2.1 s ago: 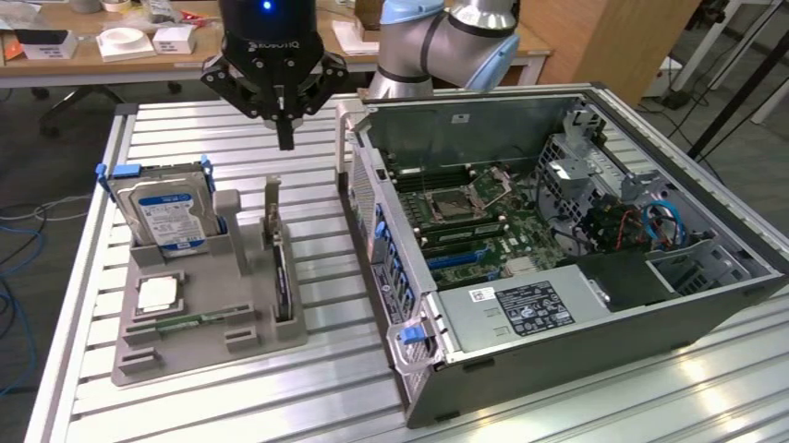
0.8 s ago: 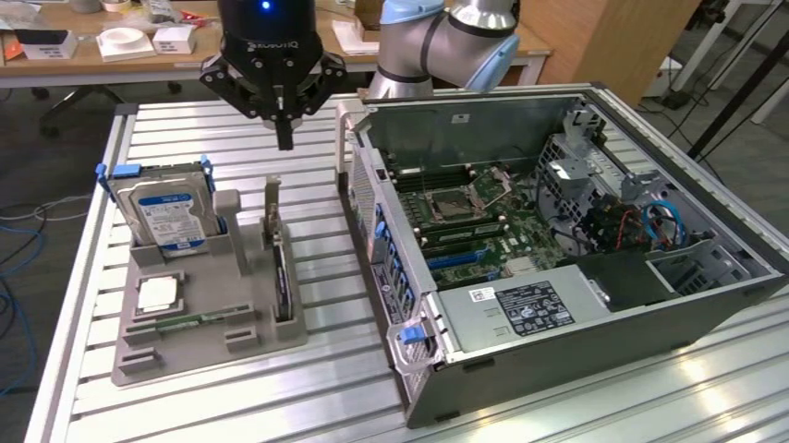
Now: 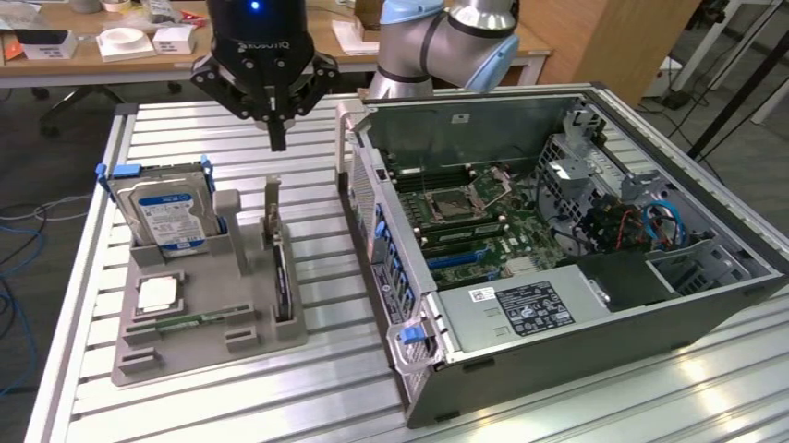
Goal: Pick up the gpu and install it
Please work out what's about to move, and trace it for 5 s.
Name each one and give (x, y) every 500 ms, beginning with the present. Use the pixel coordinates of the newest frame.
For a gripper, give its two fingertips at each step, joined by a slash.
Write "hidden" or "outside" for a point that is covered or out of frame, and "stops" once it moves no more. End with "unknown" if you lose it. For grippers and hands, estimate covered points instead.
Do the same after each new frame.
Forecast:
gripper: (279, 147)/(278, 147) (277, 148)/(276, 148) (272, 150)/(271, 150) (267, 151)/(266, 151) (266, 151)/(266, 151) (266, 151)/(266, 151) (267, 151)/(265, 151) (276, 150)/(256, 151) (283, 149)/(248, 151) stops

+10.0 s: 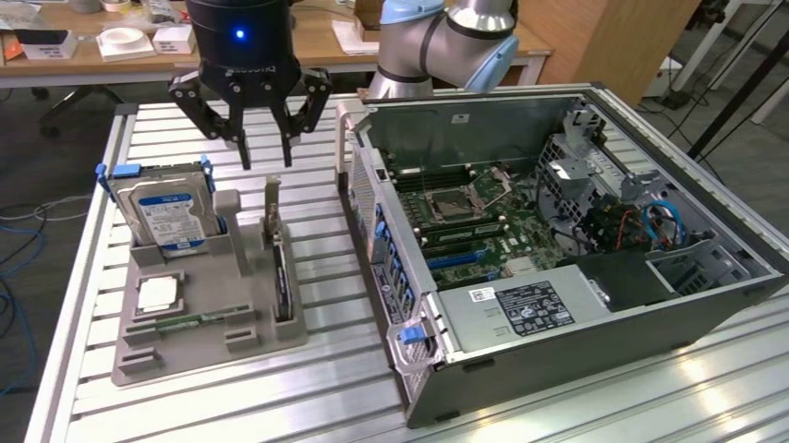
gripper: (286, 162)/(249, 165) (287, 164)/(250, 166) (287, 166)/(250, 169) (287, 168)/(250, 171) (288, 170)/(250, 173) (288, 172)/(250, 175) (289, 175)/(251, 178) (289, 177)/(251, 180) stops

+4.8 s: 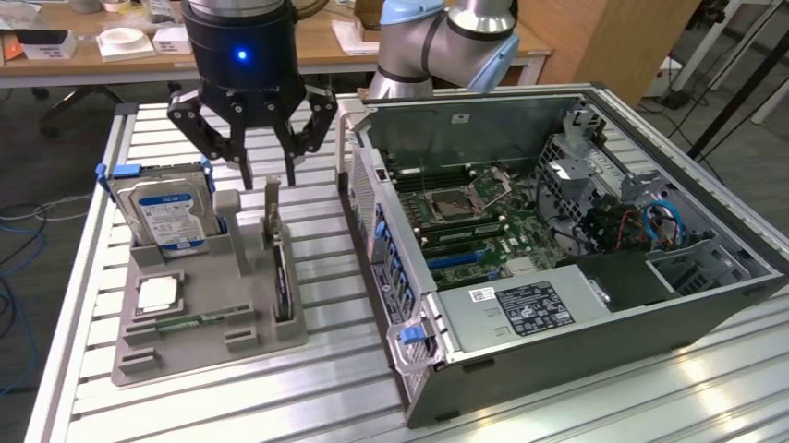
gripper: (290, 181)/(251, 184) (290, 182)/(251, 185) (290, 183)/(251, 186) (290, 184)/(251, 187) (291, 189)/(252, 192) (291, 189)/(252, 193) (291, 191)/(253, 194) (292, 194)/(253, 197) stops

